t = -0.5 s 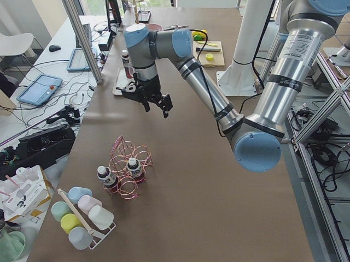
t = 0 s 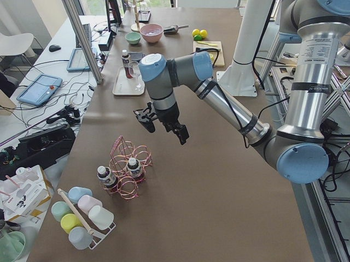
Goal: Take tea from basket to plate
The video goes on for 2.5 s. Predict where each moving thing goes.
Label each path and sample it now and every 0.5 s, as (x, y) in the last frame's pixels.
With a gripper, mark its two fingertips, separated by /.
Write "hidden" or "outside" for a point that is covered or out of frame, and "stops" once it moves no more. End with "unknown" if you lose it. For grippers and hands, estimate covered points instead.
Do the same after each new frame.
robot's left gripper: (183, 144)/(170, 132) (185, 166)/(173, 151) (177, 192)/(169, 173) (171, 204)/(168, 183) (163, 208)/(162, 186) (157, 205)/(159, 183)

